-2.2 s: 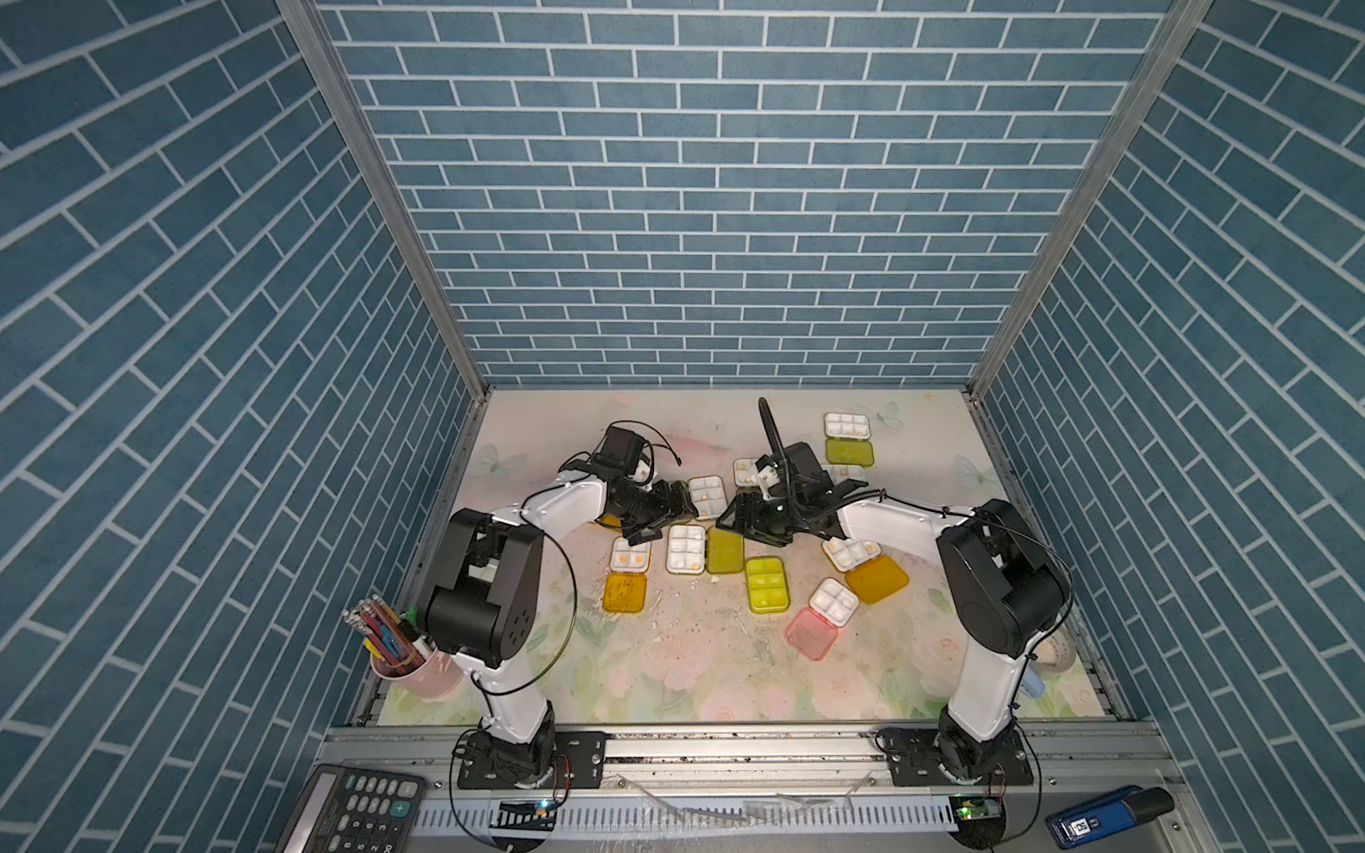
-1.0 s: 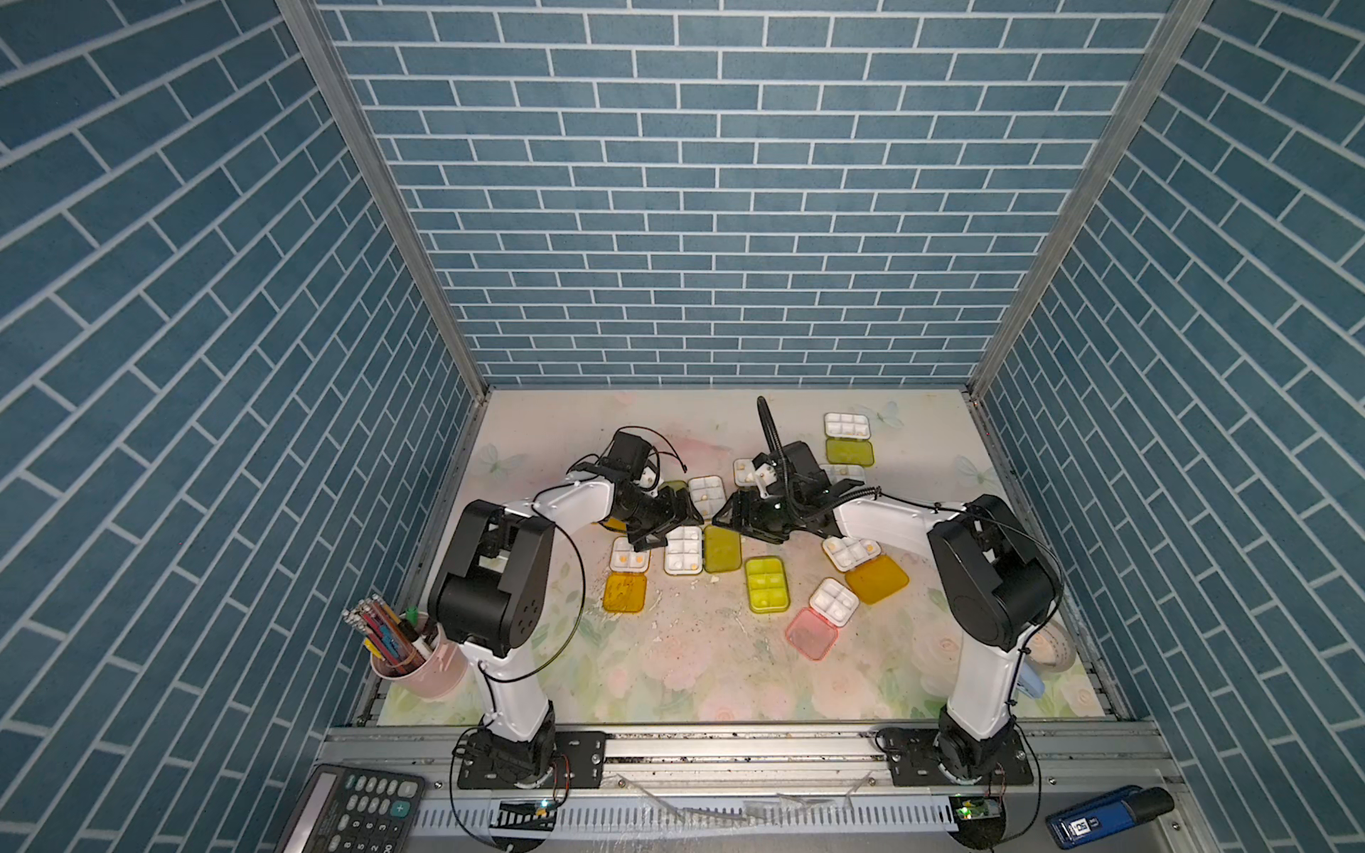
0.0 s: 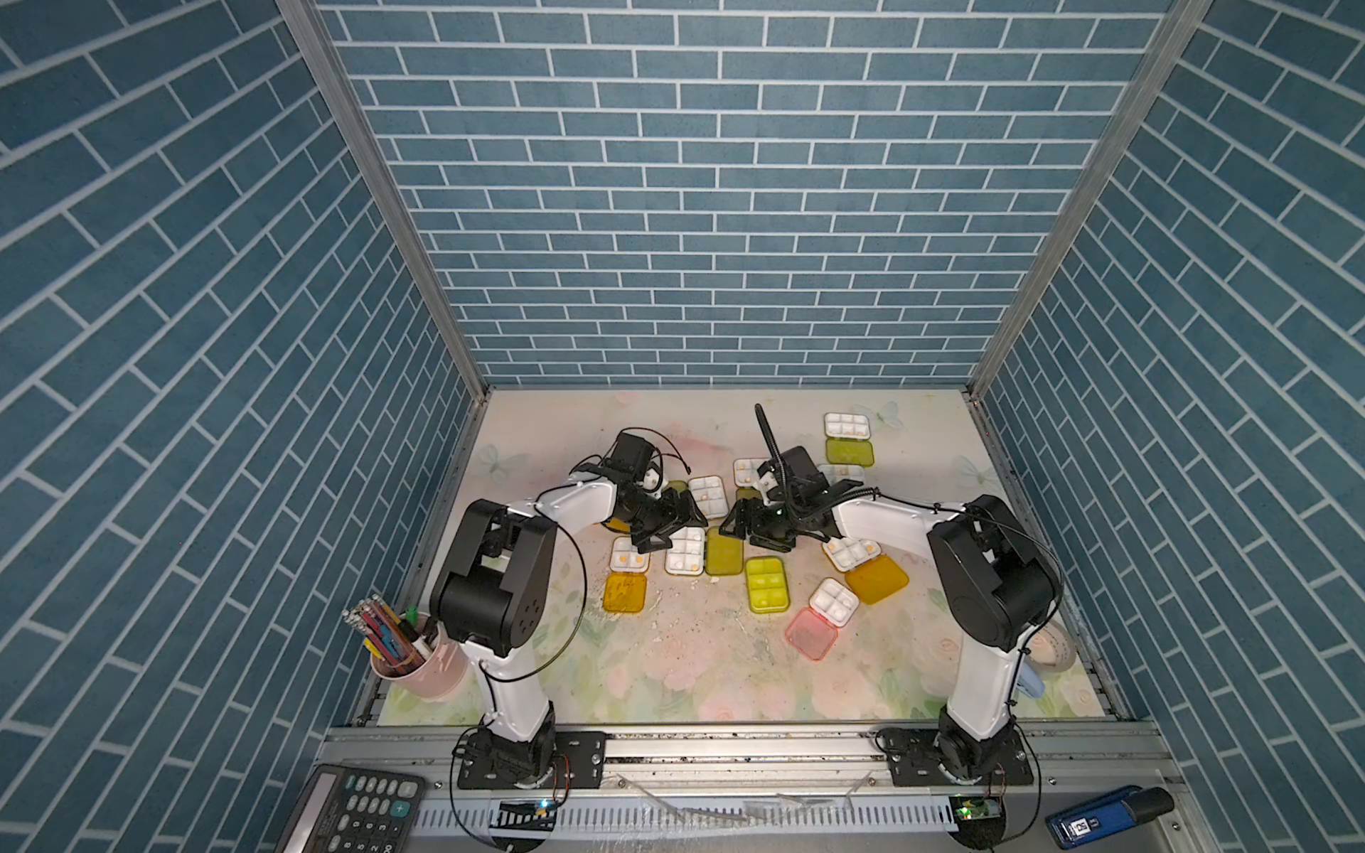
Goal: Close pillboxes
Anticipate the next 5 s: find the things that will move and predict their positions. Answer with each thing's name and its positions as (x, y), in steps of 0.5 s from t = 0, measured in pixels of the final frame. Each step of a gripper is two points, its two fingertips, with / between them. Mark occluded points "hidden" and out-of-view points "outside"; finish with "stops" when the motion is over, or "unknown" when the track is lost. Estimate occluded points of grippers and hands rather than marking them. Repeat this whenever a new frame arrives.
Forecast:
green-lidded six-compartment pillbox: (706, 550) (700, 550) (700, 550) (697, 550) (684, 550) (674, 551) (672, 552) (672, 552) (672, 552) (672, 552) hidden
robot's left gripper: (674, 544)/(707, 524) (673, 544)/(707, 525) (673, 544)/(707, 525) (672, 543)/(706, 523) (646, 522)/(679, 499) (634, 520)/(666, 496) (627, 513)/(657, 487) (625, 512)/(656, 486) (623, 510)/(653, 483) stops
robot's right gripper: (720, 531)/(749, 541) (712, 526)/(738, 535) (709, 527)/(735, 538) (705, 525)/(728, 538) (691, 519)/(712, 530) (660, 515)/(681, 524) (674, 522)/(700, 527) (674, 549)/(703, 544) (676, 554)/(707, 546) (655, 568)/(693, 557) (664, 564)/(699, 555)

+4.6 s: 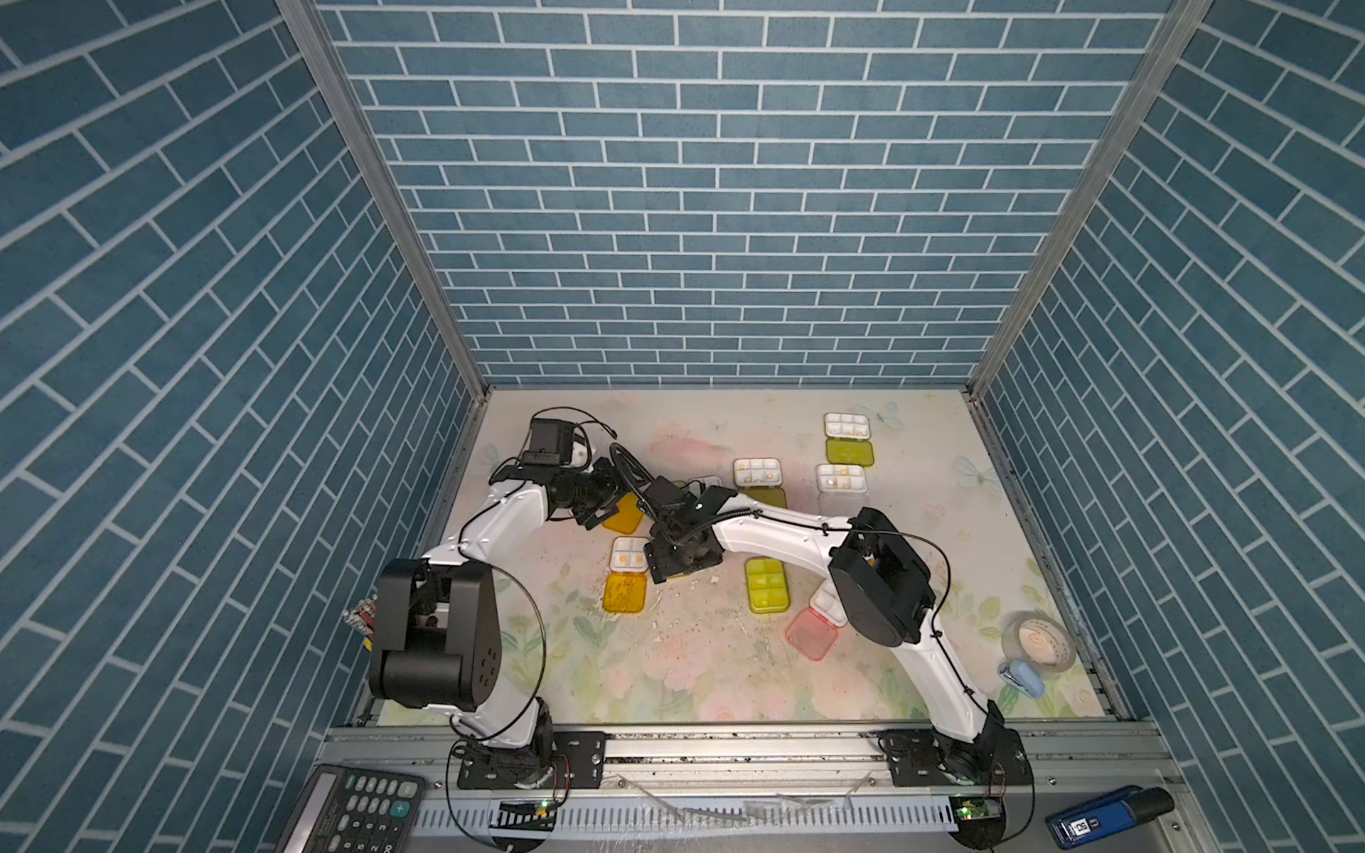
green-lidded six-compartment pillbox: (672, 552) hidden hidden hidden hidden (723, 591) stops
small orange-lidded square pillbox: (627, 574) (627, 574) (627, 574) (627, 574) (627, 574) (627, 574) (627, 574) (636, 573) (654, 570) stops
robot's left gripper: (619, 508)/(647, 480) (620, 504)/(648, 476) (622, 504)/(649, 476) (622, 503)/(650, 475) (623, 503)/(651, 475) (610, 522)/(641, 493) (602, 569)/(635, 539) (610, 581)/(639, 550) (656, 591)/(687, 565) (640, 555)/(675, 530) (588, 545)/(618, 512)
robot's right gripper: (655, 571)/(693, 559) (670, 567)/(706, 559) (695, 606)/(732, 599) (701, 614)/(741, 607) (704, 615)/(748, 606) (702, 590)/(745, 576) (715, 564)/(755, 551) (724, 557)/(764, 545) (730, 544)/(769, 536) (714, 538)/(747, 532) (674, 535)/(698, 533)

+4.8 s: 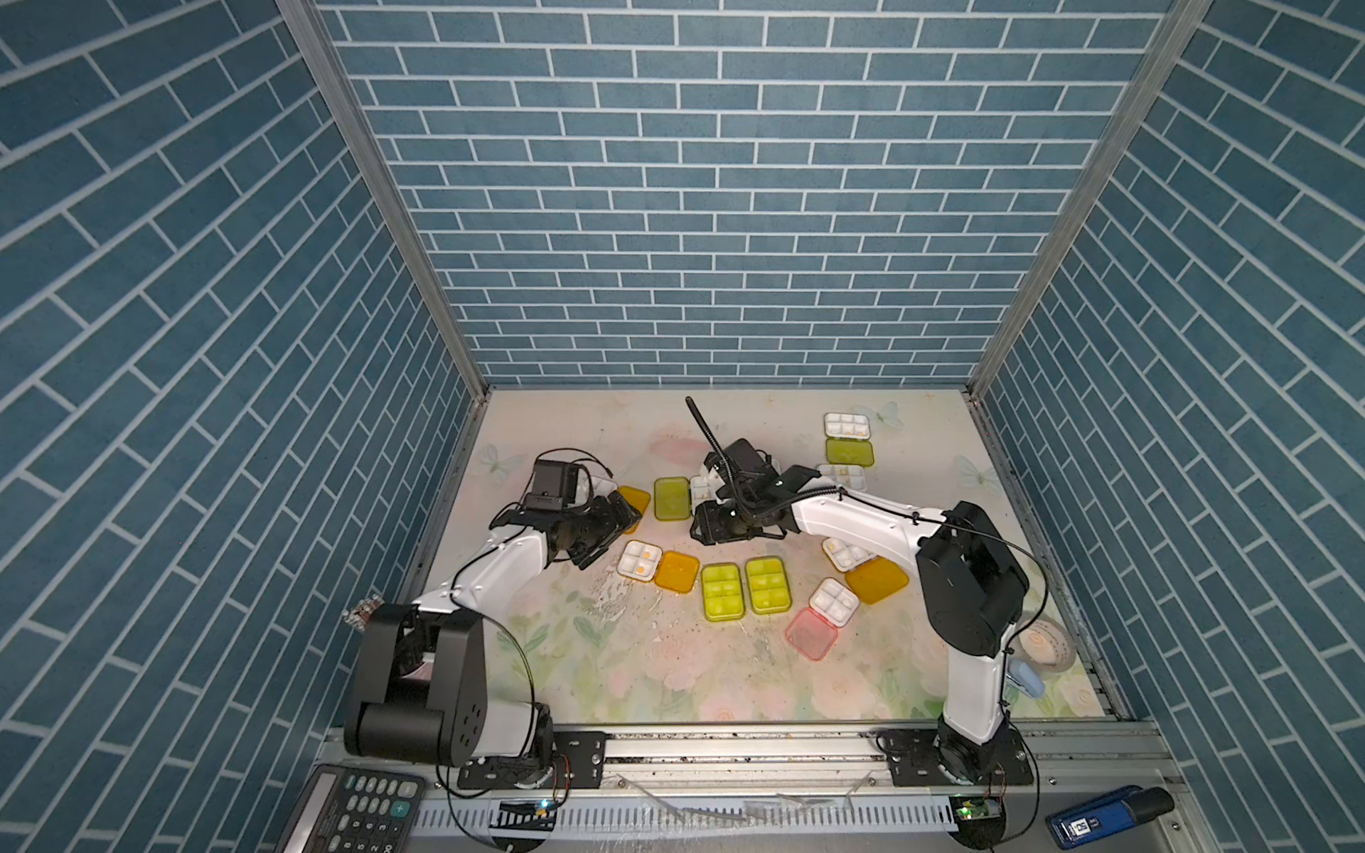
robot's left gripper: (610, 544)/(643, 515) (584, 548)/(614, 514) (585, 552)/(614, 518) (584, 554)/(613, 520) (589, 583)/(616, 547) (604, 608)/(632, 572) (609, 598)/(636, 562) stops
robot's right gripper: (693, 533)/(716, 530) (650, 531)/(675, 528) (623, 545)/(648, 542) (593, 566)/(617, 560) (636, 542)/(664, 538) (666, 542)/(696, 541) (664, 549)/(692, 550) (664, 552)/(690, 554) (658, 551)/(682, 556) (657, 554)/(680, 559) (646, 553)/(668, 559)

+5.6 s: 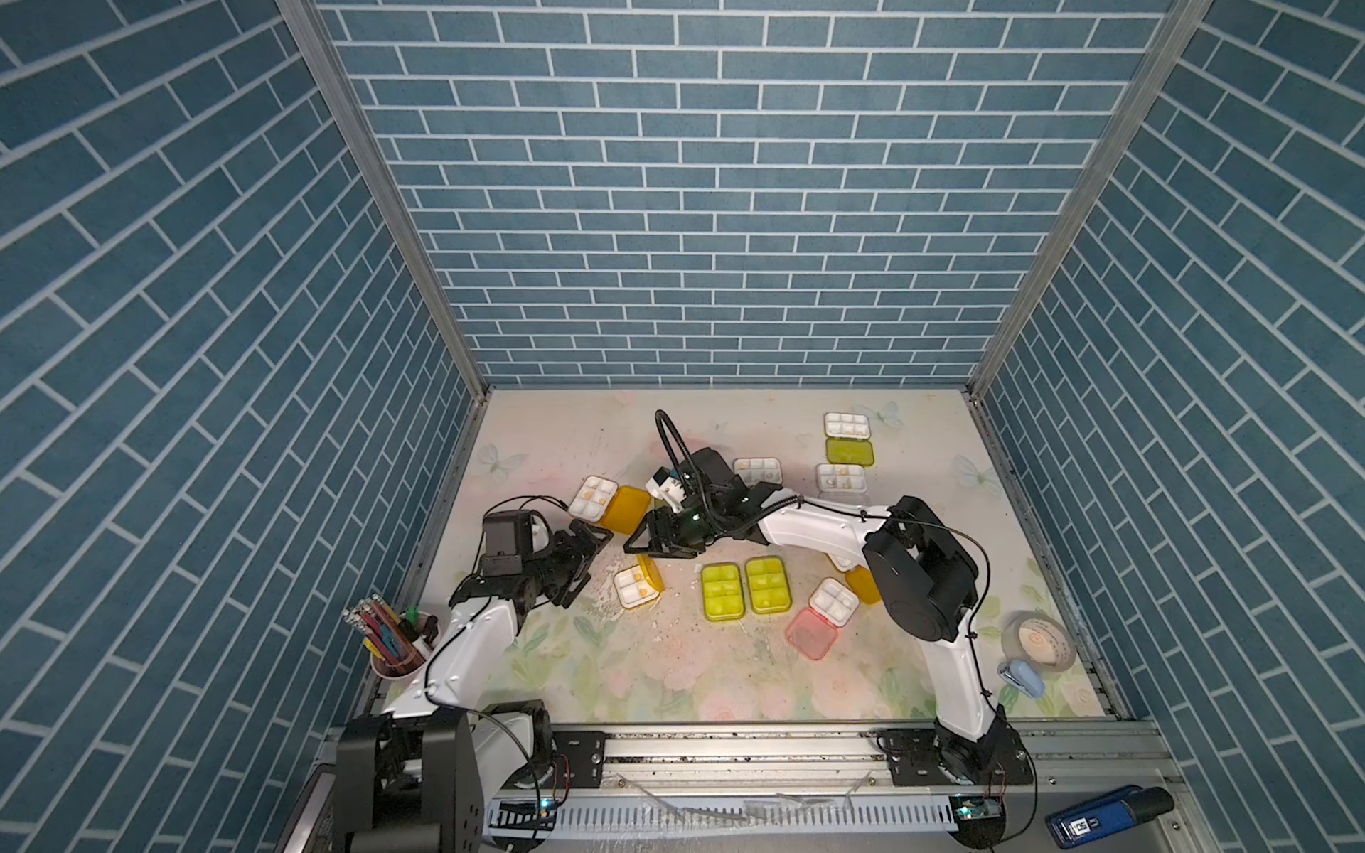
small orange-lidded square pillbox: (638, 584) (636, 586) (636, 586) (636, 586) (636, 589) (665, 595) (677, 599) stops
robot's left gripper: (591, 575)/(613, 535) (586, 582)/(607, 541) (571, 560)/(595, 521) (552, 562)/(579, 523) (545, 558)/(570, 518) (552, 557)/(575, 517) (554, 553)/(575, 513) (556, 552)/(576, 512) (553, 496)/(578, 461) (578, 447)/(606, 424) (600, 463)/(628, 445)
robot's right gripper: (625, 551)/(646, 555) (632, 558)/(656, 559) (638, 583)/(666, 574) (628, 582)/(662, 568) (613, 587)/(647, 569) (645, 591)/(681, 580) (656, 592)/(695, 587) (655, 590)/(699, 585) (648, 554)/(691, 545) (702, 527)/(742, 522) (703, 536)/(741, 532)

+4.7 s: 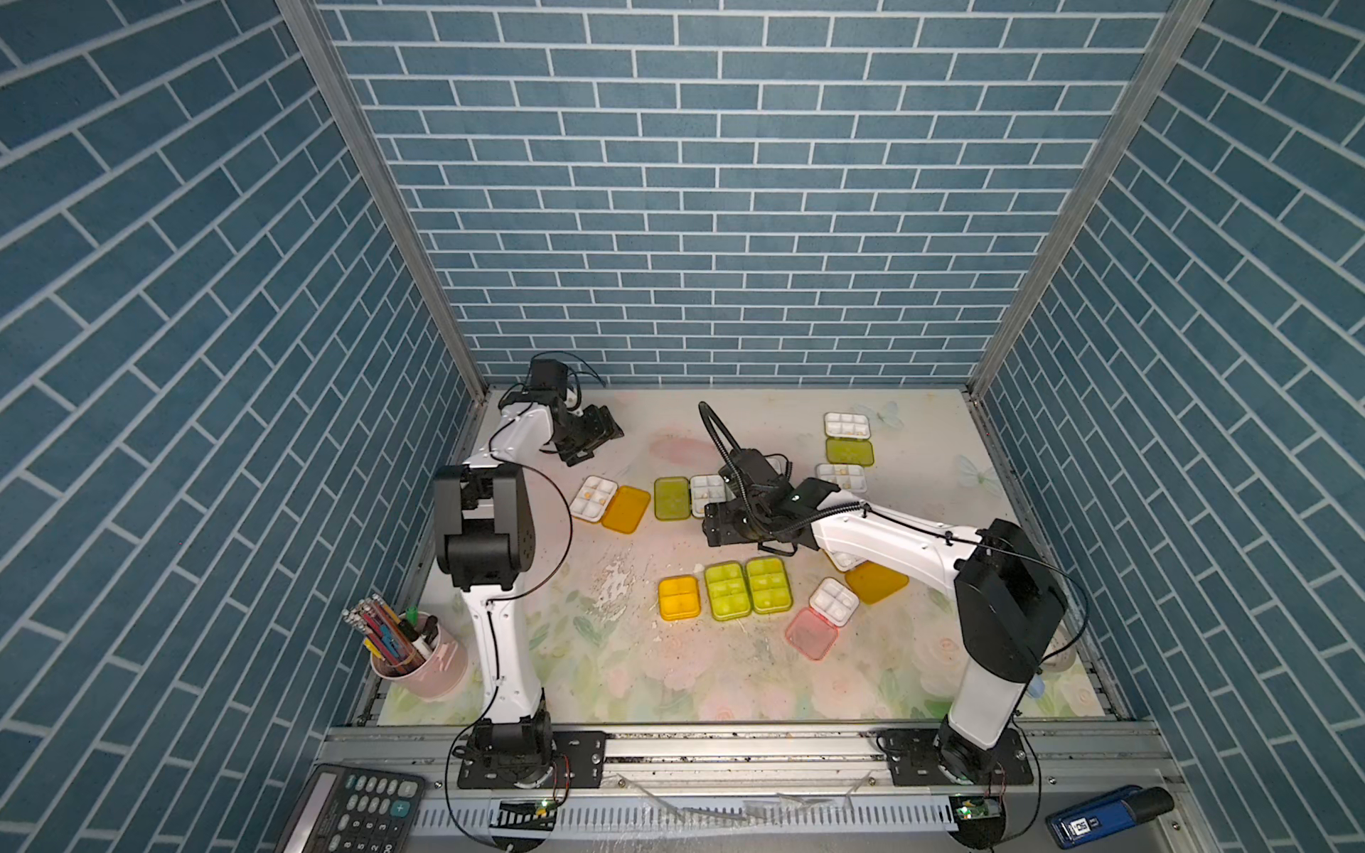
orange-lidded six-compartment pillbox: (610, 505) (610, 505) (610, 508) (611, 522) (614, 541) stops
robot's left gripper: (593, 452)/(621, 433) (601, 459)/(630, 443) (605, 472)/(634, 456) (603, 498)/(633, 483) (613, 519)/(645, 508) (586, 496)/(625, 478) (564, 550)/(592, 515) (562, 563)/(589, 525) (570, 570)/(595, 531) (573, 566)/(597, 527) (588, 560)/(611, 524)
robot's right gripper: (704, 528)/(744, 524) (703, 538)/(741, 534) (702, 537)/(740, 533) (702, 536)/(738, 531) (703, 539)/(740, 535) (670, 533)/(701, 532) (646, 539)/(675, 542) (634, 534)/(663, 541) (624, 536)/(652, 544) (617, 535)/(644, 545) (620, 540)/(644, 551)

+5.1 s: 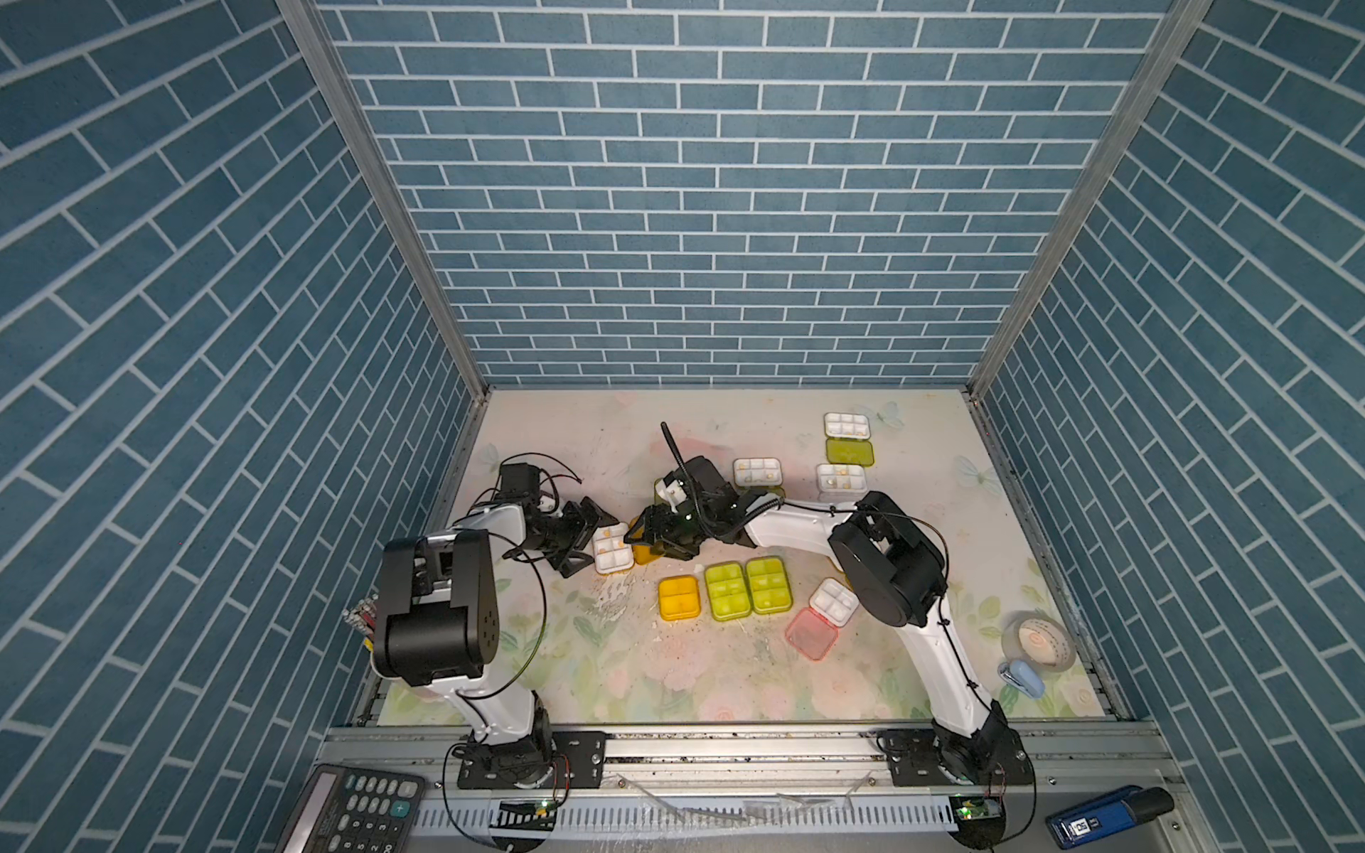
robot's left gripper: (594, 559)/(617, 522) (585, 555)/(606, 516) (570, 546)/(589, 506) (572, 546)/(590, 506) (573, 545)/(591, 505) (573, 545)/(591, 506) (573, 545)/(590, 506) (572, 548)/(608, 517) (577, 559)/(627, 547) (589, 556)/(634, 551) (593, 561)/(632, 560)
robot's right gripper: (623, 541)/(647, 552) (623, 531)/(649, 540) (603, 541)/(629, 548) (617, 541)/(647, 538) (617, 556)/(647, 548) (610, 554)/(641, 545) (605, 552)/(637, 543) (651, 539)/(689, 527) (706, 555)/(748, 544) stops

